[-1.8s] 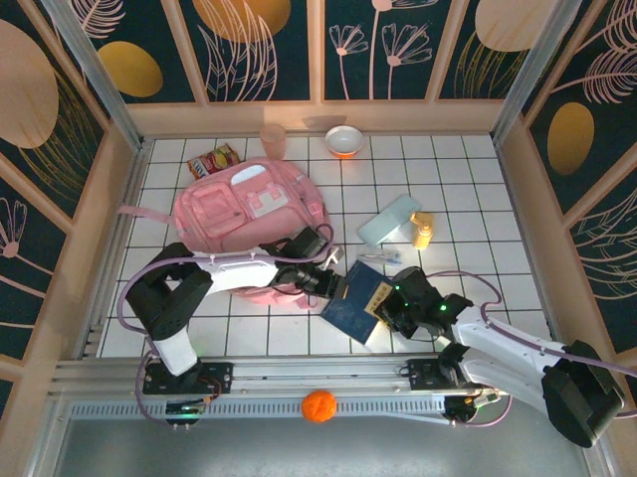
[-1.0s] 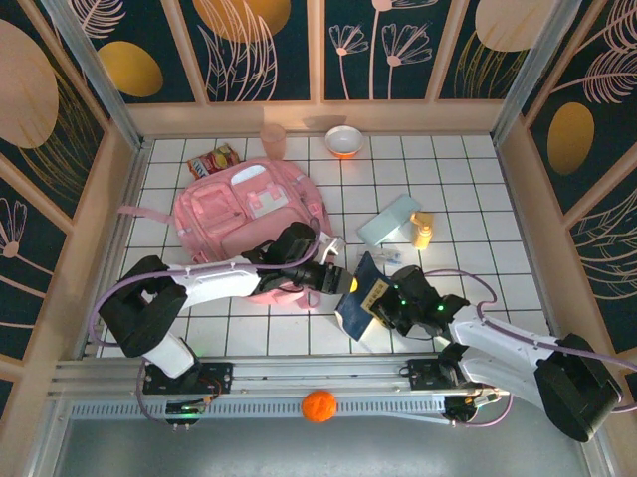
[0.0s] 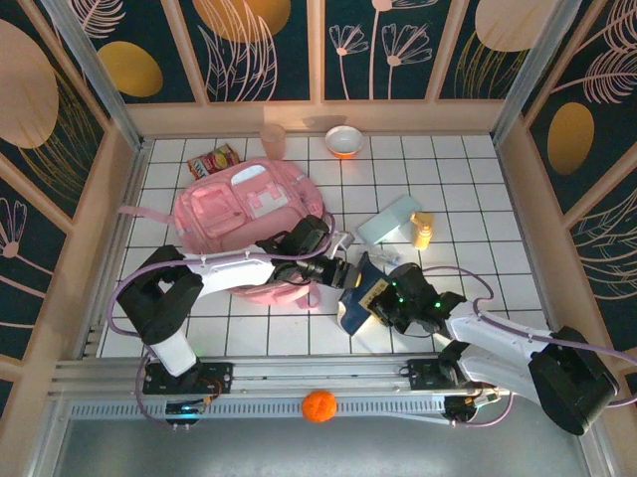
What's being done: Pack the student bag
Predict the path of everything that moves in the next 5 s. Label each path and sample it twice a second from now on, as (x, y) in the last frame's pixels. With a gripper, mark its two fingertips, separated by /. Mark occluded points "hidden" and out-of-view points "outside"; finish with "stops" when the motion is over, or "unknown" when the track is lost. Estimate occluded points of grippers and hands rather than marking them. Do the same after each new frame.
dark blue book: (367, 295) (369, 295) (365, 291) (350, 284) (338, 280) (341, 281) (344, 282) (351, 281) (357, 278) (355, 275) (349, 249)
robot's left gripper: (351, 280)/(359, 282) (357, 281)/(366, 284) (353, 280)/(363, 282) (319, 273)/(334, 276) (303, 276)/(319, 281) (304, 279)/(319, 285) (313, 286)/(326, 290) (331, 279)/(341, 281) (342, 269)/(352, 271) (332, 279)/(340, 280) (328, 259)/(331, 260)
robot's right gripper: (371, 310)/(372, 312) (371, 310)/(373, 312) (370, 307)/(372, 309) (359, 295)/(361, 297) (355, 291)/(356, 293) (355, 289)/(357, 290) (361, 291)/(362, 293) (364, 292)/(366, 293) (365, 291)/(366, 292) (364, 292)/(365, 293) (364, 260)/(374, 270)

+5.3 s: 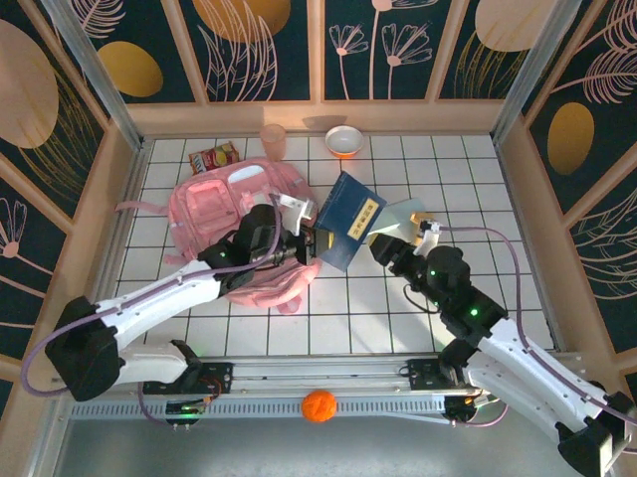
dark blue book: (347, 221) (339, 200) (345, 203) (343, 216) (331, 242) (321, 264) (329, 261) (338, 257) (340, 256) (358, 240) (380, 221)
robot's left gripper: (328, 234)/(331, 235) (320, 216)/(322, 218) (325, 218)/(326, 220) (324, 216)/(327, 225) (285, 210)/(302, 246) (295, 235)/(300, 269) (301, 258)/(302, 259) (306, 247)/(307, 249) (310, 247)/(311, 249) (268, 216)/(290, 239) (254, 231)/(275, 256)
robot's right gripper: (373, 236)/(386, 241) (361, 221)/(379, 211) (369, 231)/(379, 212) (358, 222)/(358, 222) (360, 229)/(362, 228) (334, 268)/(335, 265) (346, 258)/(355, 235) (369, 268)/(380, 241) (362, 263)/(363, 253) (393, 226)/(394, 226) (395, 228)/(396, 228)

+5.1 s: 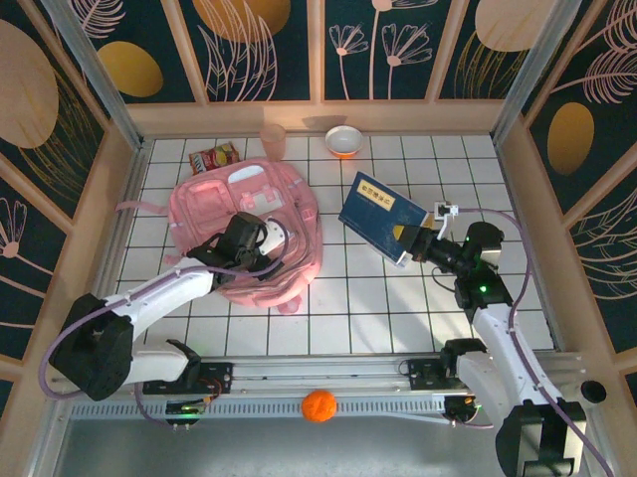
pink backpack: (246, 231) (245, 225) (244, 222) (244, 222) (244, 222) (243, 221) (244, 220) (260, 228) (277, 237) (287, 239) (288, 235)
dark blue book: (384, 218) (385, 221) (385, 224) (383, 228) (381, 231) (381, 232) (380, 231) (377, 228) (373, 225) (364, 232) (342, 248)
robot's left gripper: (255, 233)/(276, 258) (261, 237)/(271, 247) (270, 205)/(284, 218) (253, 225)/(275, 248) (255, 226)/(277, 249) (257, 232)/(280, 256) (267, 238)/(269, 240) (274, 226)/(274, 226) (289, 211)/(289, 212) (292, 201)/(293, 201) (289, 193)/(290, 194)
robot's right gripper: (395, 228)/(396, 228) (396, 230)/(397, 230) (399, 238)/(400, 238) (394, 241)/(396, 242) (393, 242)/(394, 243) (393, 243)/(394, 243) (393, 241)/(394, 242) (374, 234)/(375, 235) (382, 229)/(383, 230) (373, 241)/(374, 242) (353, 261)/(354, 263)

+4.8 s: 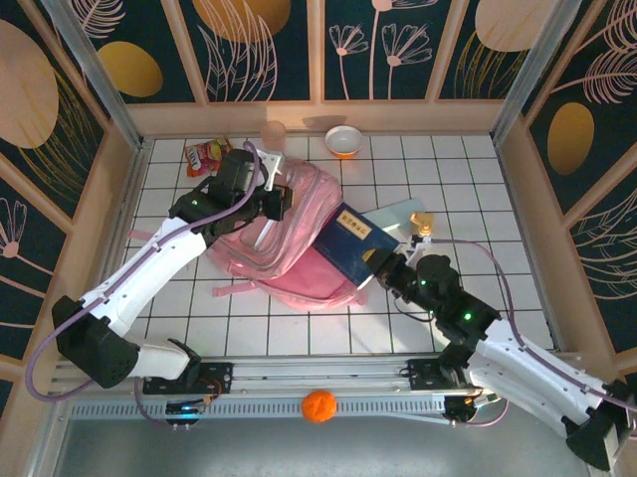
pink backpack: (288, 236) (289, 237) (289, 239) (288, 237) (287, 234) (286, 232) (285, 222) (282, 204) (280, 203) stops
dark blue book: (354, 244) (327, 243) (312, 233) (309, 235) hidden hidden hidden hidden hidden hidden hidden
robot's left gripper: (289, 194)/(289, 194) (294, 194)/(294, 194) (301, 194)/(301, 195) (292, 194)/(293, 194) (289, 203)/(308, 209) (239, 222)/(259, 217) (238, 227)/(257, 222) (240, 217)/(258, 221) (234, 235)/(252, 238) (242, 235)/(258, 246) (252, 228)/(258, 233)
robot's right gripper: (365, 255)/(366, 257) (335, 252)/(335, 254) (316, 237)/(318, 244) (332, 248)/(340, 261) (343, 232)/(357, 235) (297, 298)/(310, 277) (308, 277)/(308, 277) (308, 230)/(308, 230) (309, 224)/(310, 224) stops

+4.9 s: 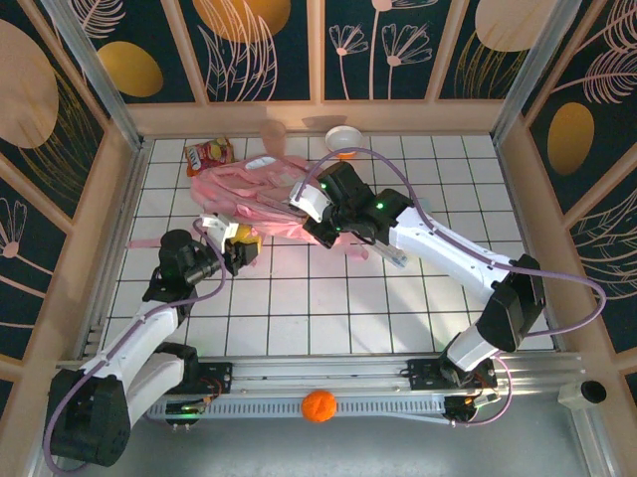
pink backpack: (276, 201) (276, 199) (282, 203) (290, 214) (296, 219) (295, 224) (291, 229) (290, 231) (289, 233) (289, 233) (284, 231)
robot's left gripper: (250, 230)/(259, 238) (267, 233)/(268, 233) (288, 241)/(293, 252) (261, 221)/(275, 255) (274, 239)/(278, 262) (276, 264)/(276, 265) (281, 269)/(282, 270) (286, 260)/(288, 262) stops
robot's right gripper: (307, 224)/(307, 224) (307, 227)/(307, 226) (306, 229)/(306, 229) (328, 252)/(328, 252) (330, 259)/(330, 259) (331, 249)/(336, 232) (327, 236)/(342, 231) (305, 268)/(320, 269) (302, 258)/(313, 259) (306, 257)/(313, 258) (312, 255)/(313, 255)

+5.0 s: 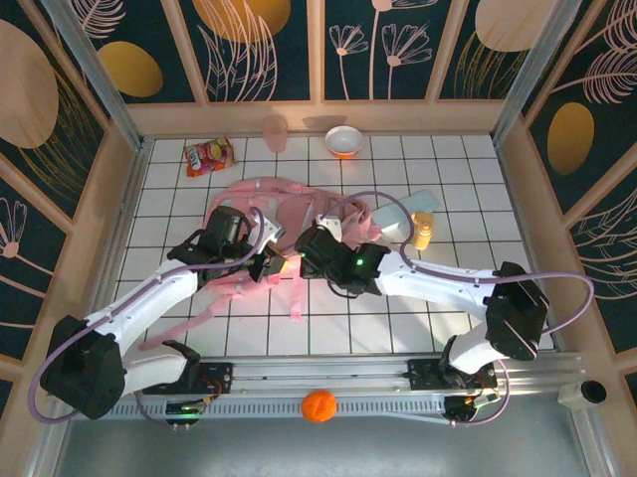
pink backpack: (284, 231) (271, 231) (269, 238) (266, 239) (267, 237) (265, 237) (263, 235) (260, 233) (259, 235) stops
robot's left gripper: (282, 258)/(284, 259) (269, 259)/(271, 261) (241, 249)/(265, 248) (227, 265)/(249, 254) (240, 224)/(263, 237) (272, 269)/(278, 298) (284, 285)/(284, 285) (278, 283)/(278, 283) (299, 269)/(306, 295) (295, 284)/(295, 284) (275, 278)/(281, 301)
robot's right gripper: (313, 255)/(313, 255) (338, 256)/(338, 256) (328, 284)/(328, 284) (307, 302)/(307, 302) (295, 301)/(295, 301) (294, 300)/(294, 300) (297, 295)/(297, 295) (329, 280)/(329, 280) (323, 284)/(323, 284) (335, 271)/(335, 271) (321, 286)/(321, 286)

